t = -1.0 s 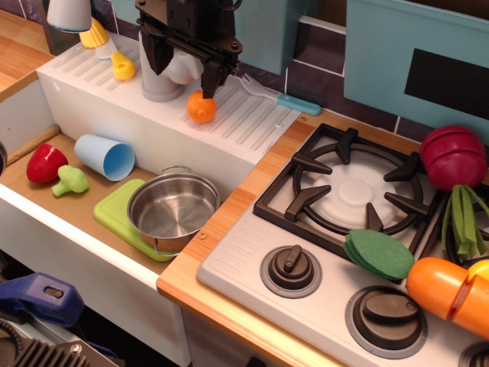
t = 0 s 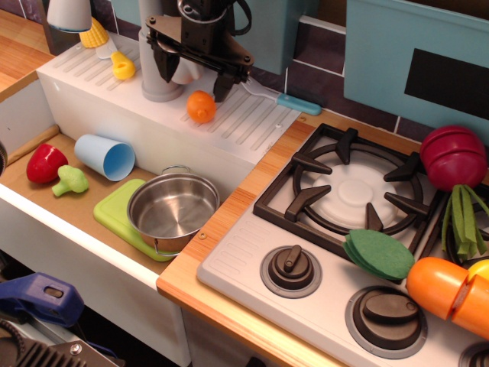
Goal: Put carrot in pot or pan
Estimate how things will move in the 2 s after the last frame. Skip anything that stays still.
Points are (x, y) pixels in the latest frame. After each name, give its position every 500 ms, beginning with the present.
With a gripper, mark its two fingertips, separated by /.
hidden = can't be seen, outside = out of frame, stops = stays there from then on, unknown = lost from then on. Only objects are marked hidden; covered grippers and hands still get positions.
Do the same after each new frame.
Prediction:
black robot gripper: (168, 83)/(218, 102) (166, 95)/(215, 111) (172, 112)/(219, 123) (174, 114)/(217, 124) (176, 116)/(215, 125)

